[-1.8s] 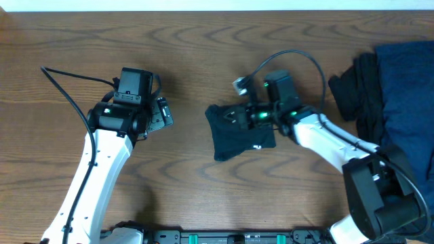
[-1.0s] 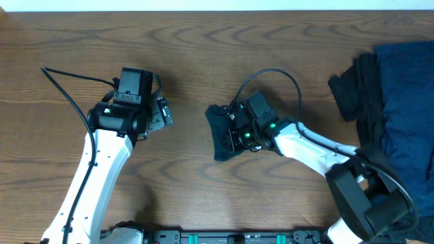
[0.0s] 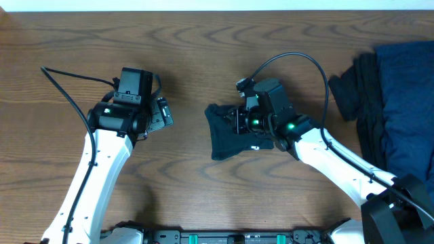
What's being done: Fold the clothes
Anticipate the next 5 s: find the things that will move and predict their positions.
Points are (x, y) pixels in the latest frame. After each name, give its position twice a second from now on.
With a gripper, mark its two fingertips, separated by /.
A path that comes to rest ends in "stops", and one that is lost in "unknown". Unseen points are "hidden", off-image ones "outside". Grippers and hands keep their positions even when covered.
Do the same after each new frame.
folded black garment: (239, 129) (239, 129) (239, 129) (238, 129) (236, 127) (234, 126) (234, 125) (234, 125) (244, 127) (255, 129) (258, 131)
robot's left gripper: (128, 123)/(162, 113) (128, 123)/(162, 113) (128, 123)/(162, 113) (128, 123)/(162, 113) (128, 123)/(162, 113) (127, 123)/(162, 113) (136, 108)/(166, 99) (204, 124)/(205, 124) (215, 140)/(215, 140) (237, 160)/(239, 161) (221, 121)/(245, 131)
robot's right gripper: (223, 115)/(225, 115) (228, 114)/(236, 114) (232, 112)/(232, 112) (225, 116)/(225, 116) (213, 114)/(213, 114) (240, 78)/(245, 79) (293, 93)/(317, 106) stops

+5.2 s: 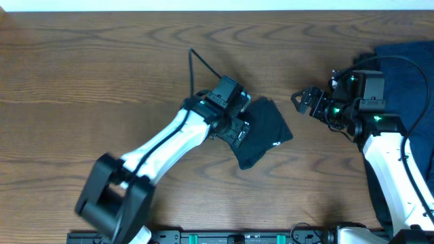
folded black garment: (258, 131) (258, 131) (251, 125) (182, 89) (121, 82) (113, 83) (112, 83) (107, 84) (102, 83) (98, 83) (98, 83)
robot's left gripper: (221, 123)/(243, 136) (224, 122)/(239, 135) (219, 122)/(230, 127) (151, 102)/(163, 100) (81, 100)/(98, 94) (78, 91)/(88, 86) (143, 83)/(144, 83) (141, 83)/(142, 83) (132, 67)/(133, 67) (118, 54)/(122, 53) (114, 56)/(147, 51)

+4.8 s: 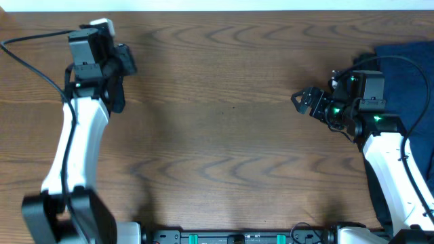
robot's left gripper: (117, 53)/(130, 50) (114, 57)/(147, 51) stops
robot's right gripper: (293, 96)/(318, 109) (293, 96)/(318, 109) (293, 96)/(318, 109) (297, 93)/(322, 105) (317, 106)/(355, 104) (318, 133)/(356, 130) (317, 133)/(353, 133) (316, 136)/(354, 134) stops

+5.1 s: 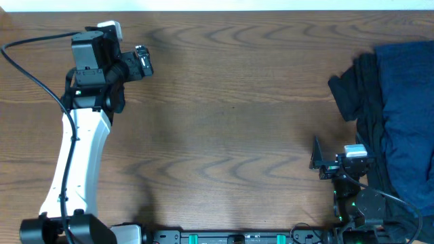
robot's left gripper: (113, 58)/(147, 52) (87, 71)/(130, 67) (94, 129)/(137, 128) (114, 138)/(151, 137) (114, 131)/(150, 131) (124, 135)/(158, 136) stops

